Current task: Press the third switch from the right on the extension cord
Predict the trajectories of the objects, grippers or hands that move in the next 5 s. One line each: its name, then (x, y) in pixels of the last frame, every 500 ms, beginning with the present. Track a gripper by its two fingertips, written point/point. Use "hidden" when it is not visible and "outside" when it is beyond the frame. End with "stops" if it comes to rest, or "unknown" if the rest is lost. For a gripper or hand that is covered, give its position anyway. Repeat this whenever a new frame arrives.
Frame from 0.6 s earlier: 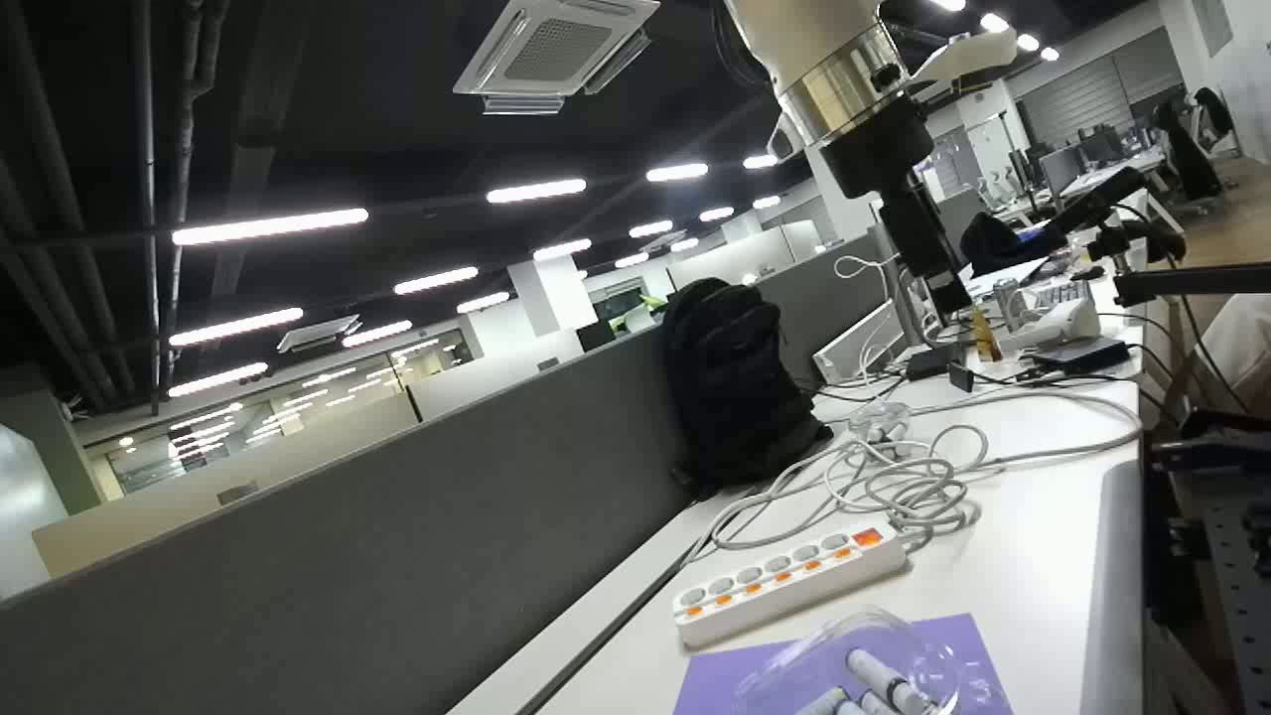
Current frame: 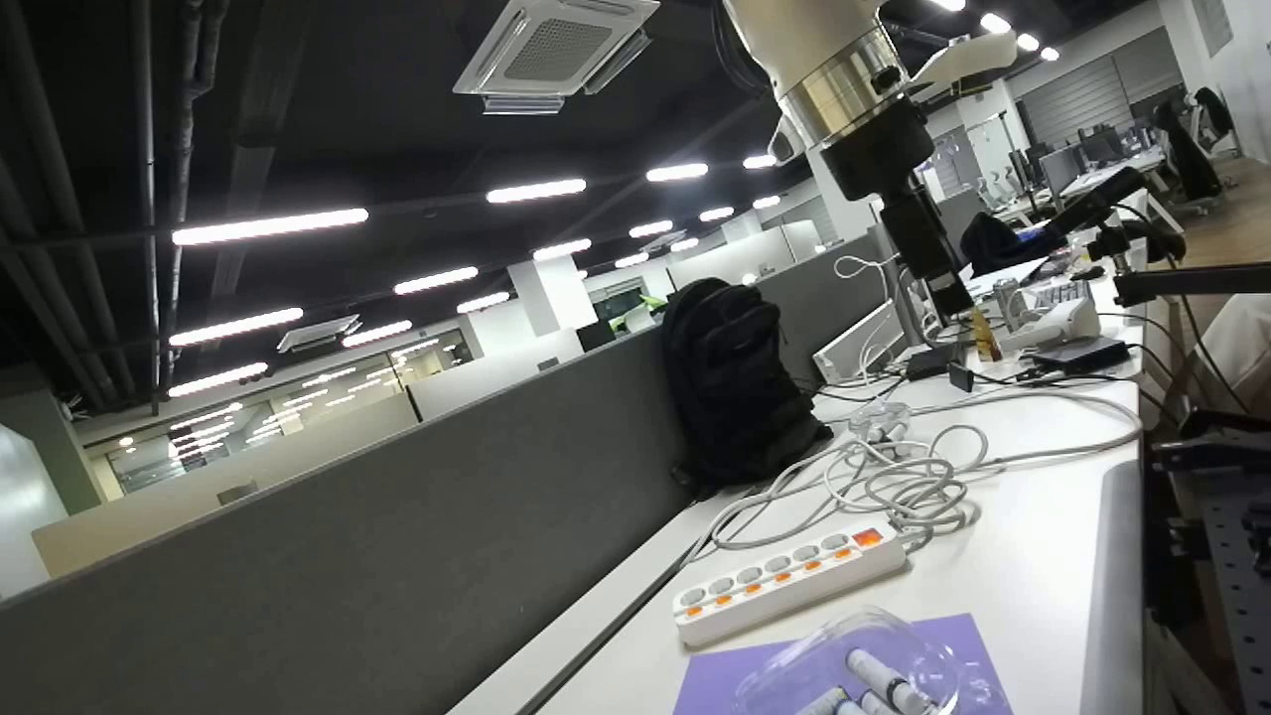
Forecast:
gripper: (944, 275)/(954, 307) (938, 277)/(944, 308) (895, 293)/(886, 327) (845, 340)/(834, 372) (807, 405)/(801, 417) (769, 468)/(769, 469) (763, 490)/(762, 490) (772, 509)/(772, 509) (781, 526)/(781, 527) (780, 546)/(780, 547) (770, 566)/(770, 567)

